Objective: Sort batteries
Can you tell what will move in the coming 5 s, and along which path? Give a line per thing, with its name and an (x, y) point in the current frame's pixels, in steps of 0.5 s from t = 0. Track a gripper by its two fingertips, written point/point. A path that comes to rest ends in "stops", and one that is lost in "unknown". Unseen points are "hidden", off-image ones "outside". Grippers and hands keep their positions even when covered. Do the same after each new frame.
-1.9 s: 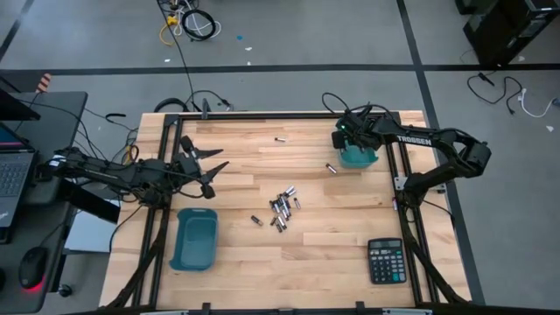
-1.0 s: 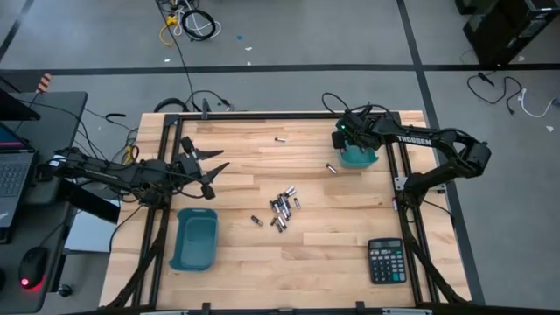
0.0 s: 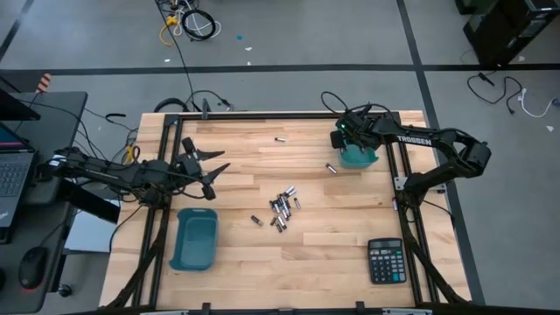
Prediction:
robot's left gripper: (225, 153)/(230, 164) (225, 153)/(230, 164) (225, 153)/(230, 164) (225, 154)/(230, 165) (227, 155)/(231, 166) (228, 156)/(232, 167) (228, 156)/(233, 167) (236, 174)/(237, 186) (251, 193)/(250, 204) (260, 208)/(256, 219) (257, 210)/(253, 220)
robot's right gripper: (348, 135)/(351, 135) (348, 135)/(351, 134) (347, 134)/(351, 134) (336, 126)/(341, 125) (315, 138)/(318, 135) (313, 142)/(315, 139) (298, 161)/(299, 156) (291, 168)/(292, 164) (292, 177)/(293, 172) (297, 179)/(298, 174) (299, 180)/(300, 175)

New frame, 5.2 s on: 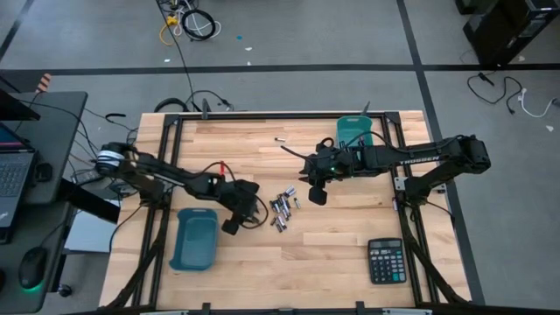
black and copper battery: (256, 220) (256, 220) (256, 219) (256, 217) (262, 206) (272, 191) (281, 177) (285, 174) stops
robot's left gripper: (259, 214)/(254, 223) (261, 215)/(256, 224) (259, 212)/(255, 220) (258, 214)/(257, 215) (259, 204)/(259, 205) (269, 184)/(269, 185) (275, 174)/(275, 175) (281, 172)/(281, 173) stops
robot's right gripper: (299, 180)/(300, 175) (299, 180)/(300, 175) (299, 180)/(300, 175) (299, 180)/(300, 175) (294, 178)/(295, 173) (289, 181)/(290, 177) (289, 183)/(290, 173) (286, 179)/(288, 167) (287, 179)/(289, 167) (287, 177)/(289, 168) (288, 173)/(288, 171)

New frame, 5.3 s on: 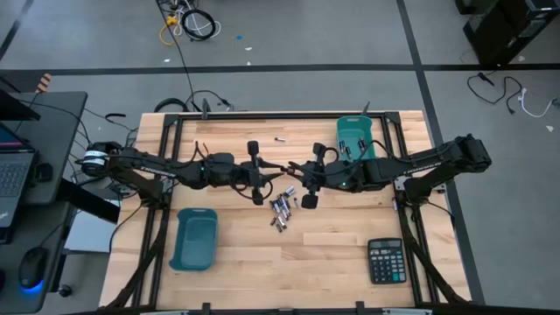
robot's left gripper: (283, 167)/(284, 173) (272, 153)/(276, 164) (269, 156)/(273, 167) (261, 151)/(266, 162) (261, 151)/(266, 162) (262, 151)/(267, 162) (264, 155)/(268, 165) (264, 170)/(265, 181) (271, 192)/(268, 203) (273, 198)/(269, 208) (273, 200)/(270, 209)
robot's right gripper: (289, 171)/(289, 169) (309, 148)/(310, 146) (347, 137)/(349, 136) (354, 132)/(356, 131) (359, 122)/(361, 121) (356, 138)/(359, 138) (355, 141)/(360, 140) (331, 127)/(335, 124) (316, 146)/(319, 142) stops

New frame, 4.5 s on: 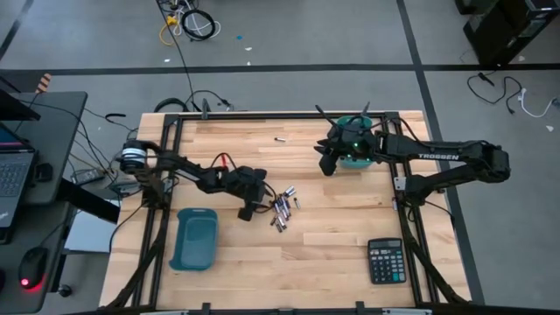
black and copper battery: (273, 206) (273, 206) (273, 206) (273, 206) (273, 206) (273, 206) (273, 203) (281, 188) (287, 177) stops
small silver battery: (297, 203) (297, 203) (297, 203) (297, 203) (298, 202) (307, 199) (314, 196) hidden (333, 188) hidden hidden
robot's left gripper: (273, 198)/(269, 208) (273, 200)/(270, 209) (271, 202)/(269, 208) (269, 203)/(268, 208) (268, 204)/(268, 206) (269, 205)/(268, 206) (270, 207)/(270, 208) (281, 184)/(281, 186) (283, 175)/(283, 177) stops
robot's right gripper: (315, 148)/(317, 144) (315, 148)/(318, 144) (315, 148)/(317, 144) (315, 148)/(317, 144) (314, 150)/(317, 146) (314, 150)/(317, 146) (312, 155)/(315, 150) (298, 170)/(299, 163) (286, 175)/(287, 168) stops

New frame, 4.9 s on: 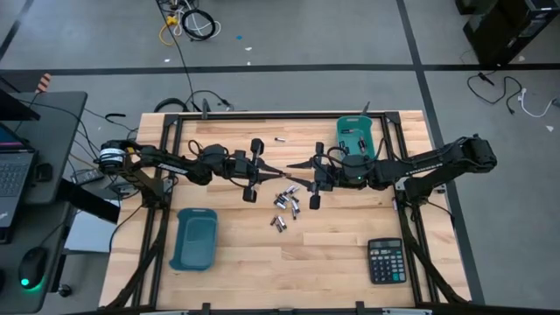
robot's left gripper: (282, 173)/(282, 174) (282, 172)/(282, 173) (283, 166)/(282, 173) (283, 165)/(283, 175) (283, 165)/(283, 174) (283, 164)/(284, 173) (283, 165)/(284, 174) (283, 166)/(283, 175) (279, 172)/(279, 181) (268, 195)/(267, 203) (268, 211)/(268, 220)
robot's right gripper: (287, 177)/(288, 168) (287, 174)/(287, 170) (288, 169)/(288, 168) (328, 131)/(329, 130) (355, 131)/(356, 131) (357, 136)/(358, 136) (354, 144)/(356, 143) (351, 143)/(356, 142) (348, 142)/(355, 140) (343, 139)/(349, 136) (336, 151)/(341, 147)

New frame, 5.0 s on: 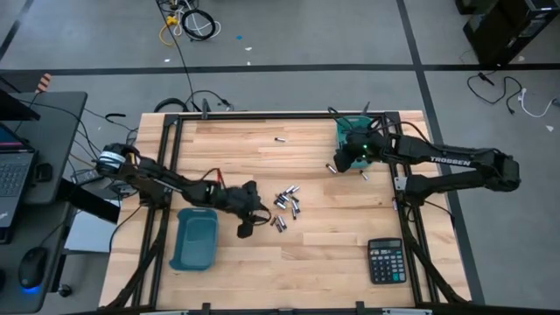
robot's right gripper: (336, 151)/(341, 147) (335, 154)/(339, 150) (334, 157)/(338, 152) (333, 159)/(337, 154) (333, 158)/(337, 153) (333, 158)/(337, 153) (333, 158)/(337, 153) (333, 158)/(337, 153) (333, 158)/(337, 153) (333, 158)/(337, 153) (328, 164)/(331, 158)

